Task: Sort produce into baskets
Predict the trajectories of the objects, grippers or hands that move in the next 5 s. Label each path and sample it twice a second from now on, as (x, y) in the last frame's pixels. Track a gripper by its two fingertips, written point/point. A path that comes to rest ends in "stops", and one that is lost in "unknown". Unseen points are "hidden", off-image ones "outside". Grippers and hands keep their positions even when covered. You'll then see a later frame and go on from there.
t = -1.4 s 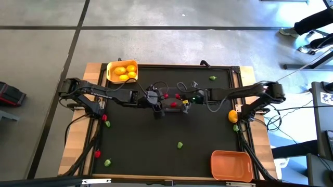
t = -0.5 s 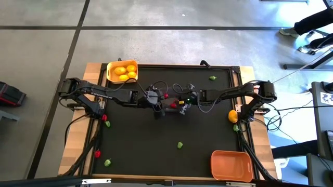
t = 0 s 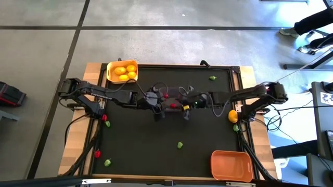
left gripper: (168, 99)/(167, 110) (155, 104)/(152, 114) (141, 109)/(138, 119) (128, 114)/(123, 124) (119, 119)/(113, 127) (114, 119)/(109, 127) (111, 120)/(106, 127) (110, 121)/(106, 127) (110, 121)/(107, 126) (114, 123)/(111, 127) (124, 125)/(121, 129)

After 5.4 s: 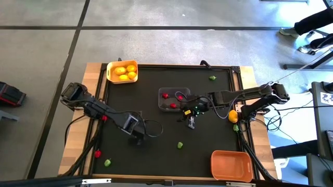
small green pepper: hidden hidden (173, 127) (175, 126) (175, 126) (175, 127) (190, 141) (206, 156) (219, 166) hidden hidden
left gripper: (136, 127)/(133, 131) (151, 127)/(149, 132) (170, 125)/(169, 130) (176, 124)/(175, 129) (176, 124)/(175, 129) (177, 122)/(175, 132) (174, 124)/(171, 134) stops
right gripper: (177, 121)/(176, 110) (181, 125)/(178, 115) (179, 135)/(179, 124) (174, 135)/(176, 125) (173, 130)/(175, 125) (174, 129)/(175, 125) (189, 143)/(189, 139) (207, 158)/(205, 154) (224, 167)/(222, 163) (232, 164)/(229, 160) (233, 161)/(229, 156)

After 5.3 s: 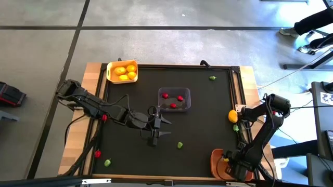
right gripper: (234, 162)/(228, 155) (237, 163)/(231, 156) (236, 150)/(229, 143) (232, 136)/(227, 128) (233, 133)/(228, 125) (234, 132)/(230, 123) (237, 131)/(233, 123) (238, 131)/(234, 124) (237, 130)/(235, 125) (232, 129)/(230, 125) (226, 136)/(223, 131)

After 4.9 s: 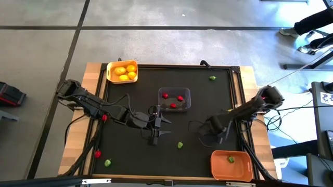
left gripper: (172, 123)/(171, 132) (172, 123)/(171, 132) (172, 123)/(171, 132) (171, 123)/(171, 132) (171, 123)/(171, 132) (171, 123)/(171, 132) (171, 123)/(171, 132) (171, 123)/(171, 132) (171, 122)/(170, 131) (170, 120)/(170, 129) (171, 114)/(171, 123)
right gripper: (225, 132)/(223, 128) (228, 150)/(225, 145) (236, 162)/(233, 158) (232, 164)/(228, 160) (229, 163)/(226, 158) (230, 164)/(225, 157) (231, 163)/(225, 157) (230, 160)/(224, 153) (224, 143)/(220, 135) (224, 126)/(223, 116) (231, 118)/(230, 108)

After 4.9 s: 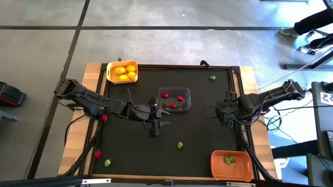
yellow lemon: hidden hidden hidden hidden hidden hidden hidden (232, 114) hidden (187, 111) (182, 112)
right gripper: (231, 117)/(229, 108) (232, 118)/(231, 109) (232, 119)/(231, 109) (233, 119)/(231, 110) (232, 120)/(230, 110) (233, 120)/(230, 111) (233, 120)/(231, 110) (233, 118)/(231, 109) (214, 115)/(213, 106) (187, 115)/(187, 106) (182, 117)/(182, 107)

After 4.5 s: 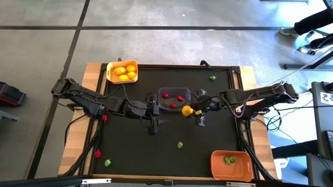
yellow lemon: (187, 111) (182, 112) (177, 114) (172, 115) (167, 111) (150, 95) (132, 77) hidden hidden hidden hidden
left gripper: (170, 111)/(170, 121) (171, 111)/(170, 121) (171, 111)/(171, 121) (172, 111)/(171, 121) (168, 106)/(168, 116) (149, 91)/(151, 100) (128, 73)/(133, 80) (120, 70)/(125, 76) (119, 71)/(124, 77) (118, 70)/(125, 78) (123, 71)/(130, 80)
right gripper: (187, 115)/(187, 106) (182, 117)/(182, 107) (178, 119)/(176, 109) (175, 121)/(173, 110) (182, 123)/(180, 111) (191, 130)/(188, 119) (195, 129)/(195, 119) (197, 126)/(198, 116) stops

